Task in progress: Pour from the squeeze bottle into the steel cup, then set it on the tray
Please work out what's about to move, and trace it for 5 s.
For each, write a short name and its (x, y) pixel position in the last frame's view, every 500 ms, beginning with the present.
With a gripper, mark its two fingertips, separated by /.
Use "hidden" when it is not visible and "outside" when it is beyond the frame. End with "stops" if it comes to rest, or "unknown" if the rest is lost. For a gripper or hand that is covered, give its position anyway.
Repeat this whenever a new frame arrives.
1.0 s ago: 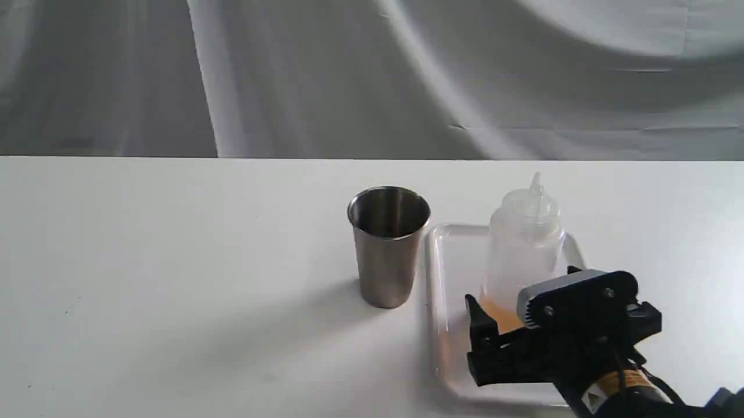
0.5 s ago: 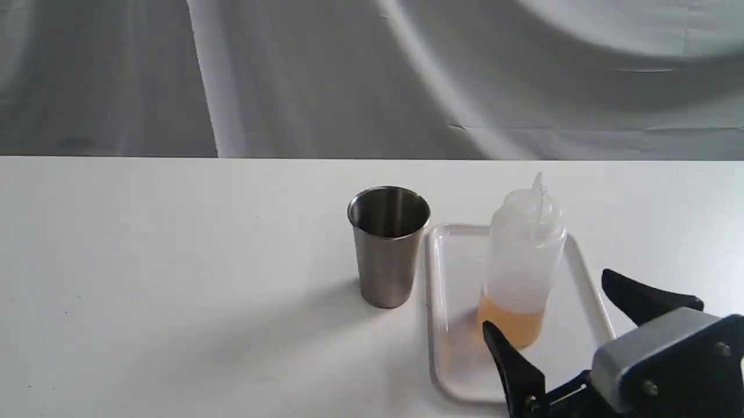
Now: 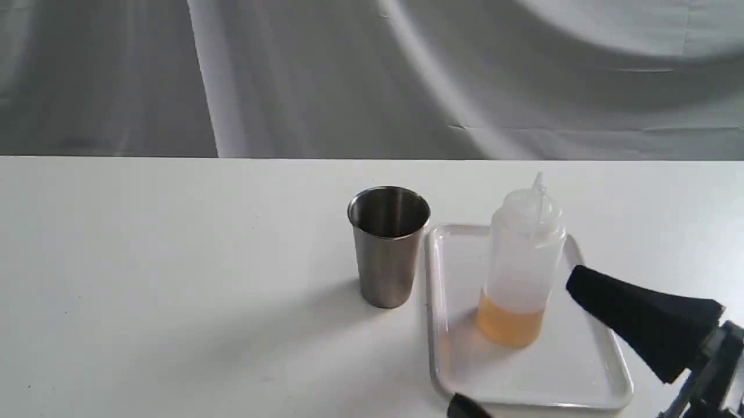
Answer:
robot's right gripper: (459, 388)/(573, 274) outside/(552, 363) outside outside outside outside outside (717, 389)/(717, 389) outside outside outside

